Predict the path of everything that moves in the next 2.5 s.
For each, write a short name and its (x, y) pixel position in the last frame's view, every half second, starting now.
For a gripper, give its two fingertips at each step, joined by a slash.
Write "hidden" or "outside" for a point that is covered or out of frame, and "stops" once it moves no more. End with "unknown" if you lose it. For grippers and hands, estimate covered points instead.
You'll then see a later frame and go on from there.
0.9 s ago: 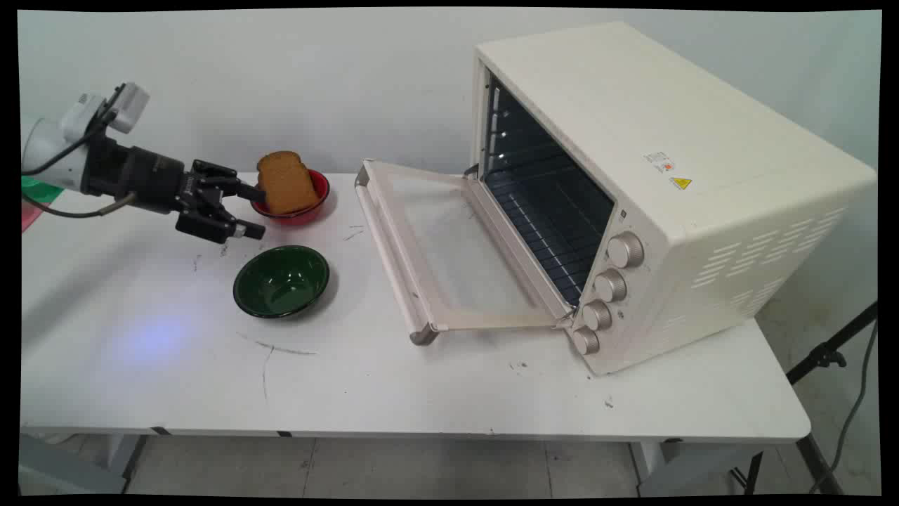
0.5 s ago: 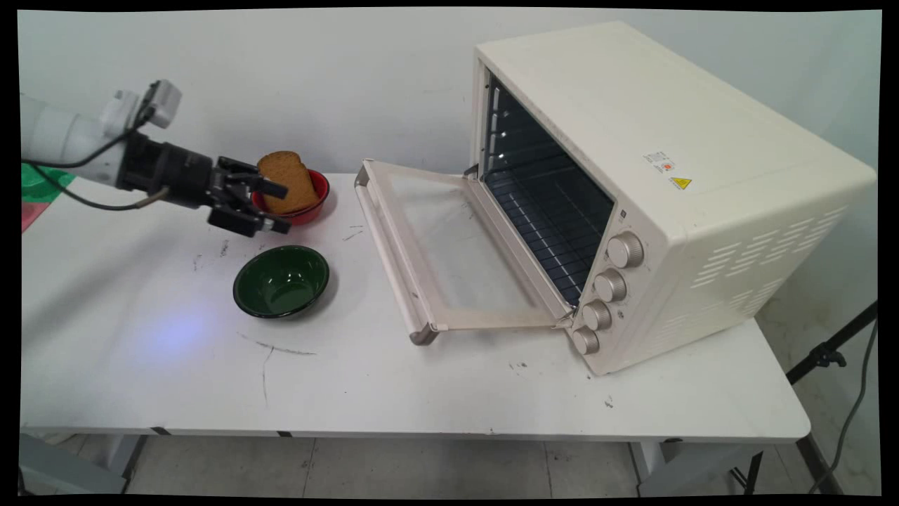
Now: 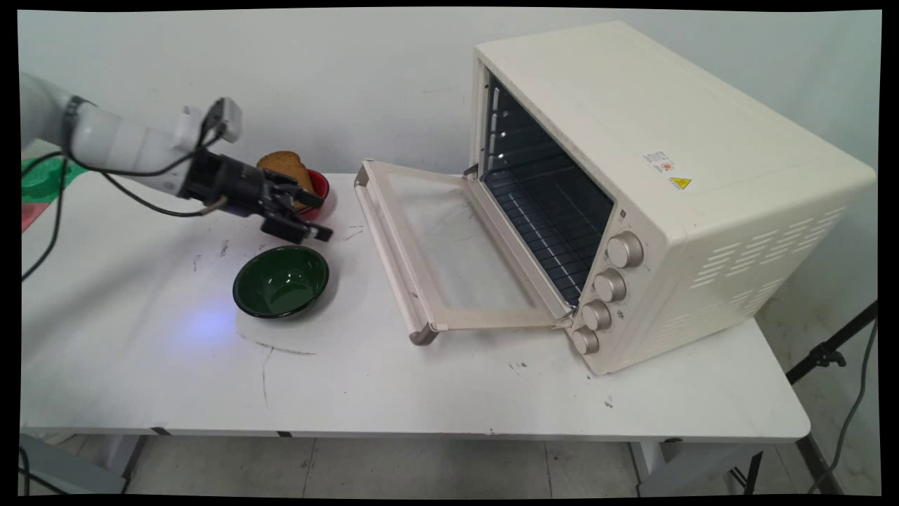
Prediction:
black robot gripper: (322, 202)/(332, 235) (357, 229)/(359, 245) (388, 247)/(373, 257) (401, 252)/(378, 261) (410, 242)/(383, 250) (417, 232)/(386, 239)

